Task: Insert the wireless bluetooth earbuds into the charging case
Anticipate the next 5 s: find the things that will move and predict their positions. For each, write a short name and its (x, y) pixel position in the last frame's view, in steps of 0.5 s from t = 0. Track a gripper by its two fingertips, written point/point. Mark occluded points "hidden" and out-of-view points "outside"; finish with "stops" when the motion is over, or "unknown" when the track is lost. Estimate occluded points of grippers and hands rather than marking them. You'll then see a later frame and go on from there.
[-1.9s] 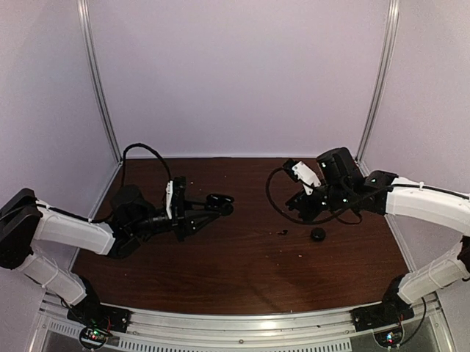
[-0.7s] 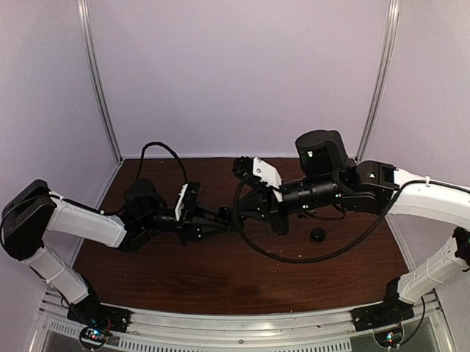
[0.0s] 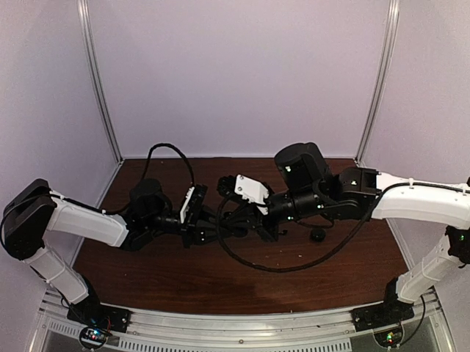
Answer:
right gripper: (224, 220)/(226, 225) (225, 221)/(227, 226) (225, 223)/(227, 228) (223, 225)/(226, 230) (220, 224)/(223, 230) (222, 220)/(224, 225) (222, 218)/(224, 223) (221, 219)/(223, 224) (229, 212)/(228, 224) (245, 201)/(239, 222) (240, 209)/(237, 227)

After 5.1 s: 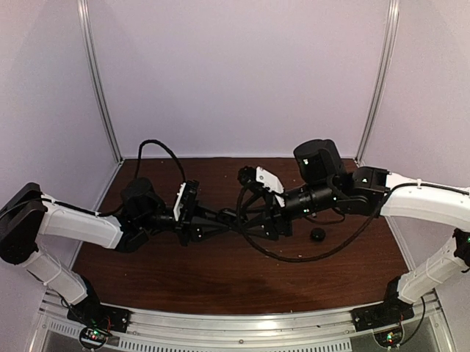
oval black charging case: (231, 219) (230, 218) (216, 191) (210, 179) (209, 188) (205, 195) (203, 199) stops
left gripper: (231, 219)/(231, 228) (231, 216)/(231, 226) (215, 189)/(216, 196) (210, 177)/(211, 183) (209, 185)/(210, 191) (207, 192)/(207, 199) (205, 194)/(204, 203) (197, 184)/(199, 194) (189, 172)/(194, 179) (182, 167)/(188, 172) (178, 166)/(184, 171)
right gripper: (238, 212)/(236, 229) (240, 211)/(238, 230) (263, 189)/(250, 214) (287, 175)/(265, 194) (298, 182)/(281, 192) (304, 195)/(294, 204) (314, 206)/(305, 216) (318, 215)/(312, 228) (317, 226)/(313, 239) (315, 229)/(314, 242) (313, 228)/(312, 239)

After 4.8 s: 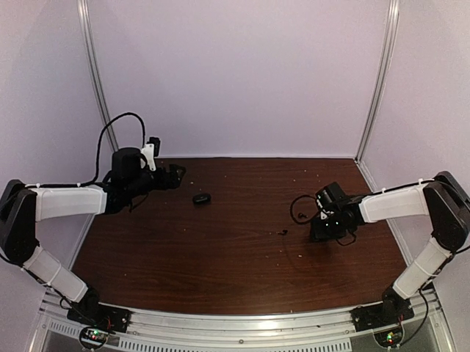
round black charging case: (317, 234) (312, 232) (278, 221) (253, 223) (253, 229) (251, 231) (250, 233) (250, 233) (242, 220) (232, 203) (230, 205)
left gripper: (179, 166)/(185, 171) (176, 165)/(182, 170) (196, 183)/(200, 187) (230, 211)/(229, 217) (240, 218)/(239, 224) (251, 225)/(248, 235) (252, 229)/(249, 237) (252, 229)/(249, 238) (244, 217)/(242, 225) (233, 202)/(234, 210) (232, 205)/(233, 213)
right gripper: (314, 229)/(314, 240) (309, 227)/(308, 238) (274, 216)/(274, 228) (248, 218)/(248, 230) (249, 223)/(249, 236) (247, 226)/(247, 238) (245, 227)/(246, 240) (246, 226)/(247, 242) (255, 211)/(247, 235) (266, 192)/(246, 225) (248, 183)/(237, 212)

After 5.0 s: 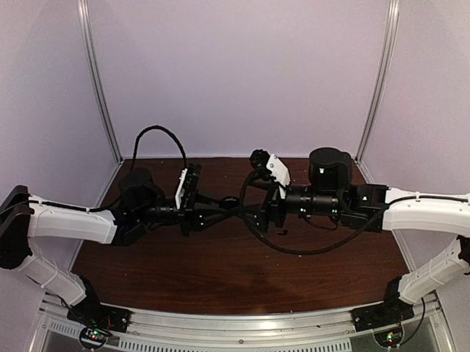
round black charging case: (230, 205) (231, 205) (233, 206) (223, 196) (221, 194) (221, 194) (221, 195) stops
second black earbud: (302, 216) (302, 216) (302, 216) (302, 216) (302, 216) (302, 216) (302, 216) (302, 216) (304, 223) (305, 226) (304, 221)
left gripper: (232, 205)/(233, 213) (232, 205)/(234, 213) (234, 208)/(234, 217) (225, 198)/(226, 206) (223, 197)/(224, 203) (223, 197)/(224, 204) (223, 198)/(224, 204) stops
right gripper: (248, 183)/(237, 212) (248, 179)/(238, 203) (255, 169)/(240, 192) (291, 166)/(274, 177) (295, 188)/(290, 197) (298, 206)/(293, 212) (303, 214)/(297, 216) (305, 217)/(299, 218) (306, 223)/(301, 224) (307, 226)/(301, 227) (306, 221)/(300, 222)

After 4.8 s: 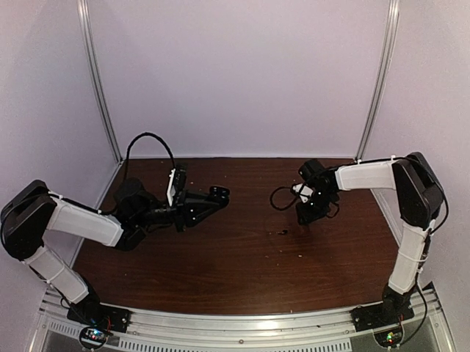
round black charging case: (219, 197) (218, 198) (216, 197) (214, 195) (214, 195) (212, 195) (210, 195) (208, 195) stops
second black earbud: (304, 223) (303, 219) (294, 238) (285, 270) (283, 290) (280, 294) (279, 295) (279, 296) (279, 297) (276, 288) (263, 235)
left gripper: (221, 199)/(222, 206) (220, 200)/(221, 208) (218, 199)/(219, 207) (216, 198)/(217, 205) (215, 198)/(216, 205) (214, 197)/(214, 205) (212, 197)/(212, 205) (210, 197)/(211, 205) (209, 197)/(210, 204) stops
right gripper: (306, 223)/(300, 224) (305, 219)/(300, 220) (297, 238)/(292, 238) (287, 270)/(282, 270) (285, 290)/(279, 289) (283, 294)/(276, 293) (282, 295)/(274, 295) (282, 296)/(275, 296) (281, 297)/(275, 297) (278, 288)/(274, 286) (263, 233)/(263, 235)

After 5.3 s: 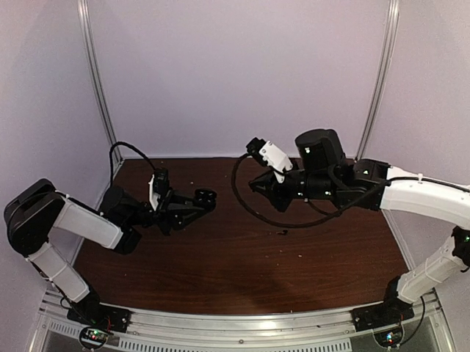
round black charging case: (205, 199) (206, 199) (207, 199) (205, 194) (205, 193) (206, 193) (206, 192) (206, 191) (207, 188) stops
second black earbud: (251, 187) (236, 191) (221, 194) (207, 188) (204, 188) (204, 189) hidden hidden hidden hidden hidden
left gripper: (206, 202)/(207, 210) (207, 203)/(208, 211) (208, 202)/(208, 210) (206, 197)/(207, 206) (206, 196)/(207, 205) (206, 196)/(208, 205) (207, 195)/(208, 204) (207, 194)/(209, 203) (208, 191)/(209, 200) stops
right gripper: (249, 183)/(253, 189) (234, 188)/(237, 194) (219, 190)/(221, 197) (206, 186)/(207, 191) (202, 186)/(203, 191) (202, 186)/(203, 192) (202, 187)/(203, 195) (204, 184)/(206, 199) (216, 174)/(211, 197) (233, 161)/(217, 190) (228, 168)/(209, 191)

